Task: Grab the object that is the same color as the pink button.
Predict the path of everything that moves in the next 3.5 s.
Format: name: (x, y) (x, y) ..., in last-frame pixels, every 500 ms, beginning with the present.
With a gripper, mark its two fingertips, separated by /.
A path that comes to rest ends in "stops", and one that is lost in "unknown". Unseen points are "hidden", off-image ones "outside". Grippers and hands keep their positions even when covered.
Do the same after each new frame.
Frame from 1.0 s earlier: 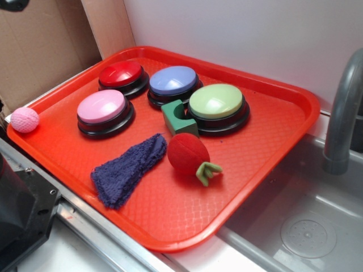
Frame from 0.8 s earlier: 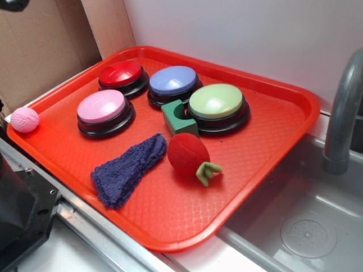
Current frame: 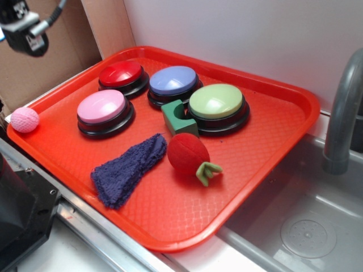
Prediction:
pink textured ball: (24, 120) (24, 120) (24, 120) (24, 120) (24, 120) (23, 120) (35, 100) (59, 72)
robot's right gripper: (3, 41)/(36, 51) (1, 73)/(33, 82) (8, 94)/(38, 104) (11, 107)/(41, 118) (12, 117)/(41, 129) (16, 120)/(38, 128) (22, 102)/(43, 106) (53, 77)/(72, 81)

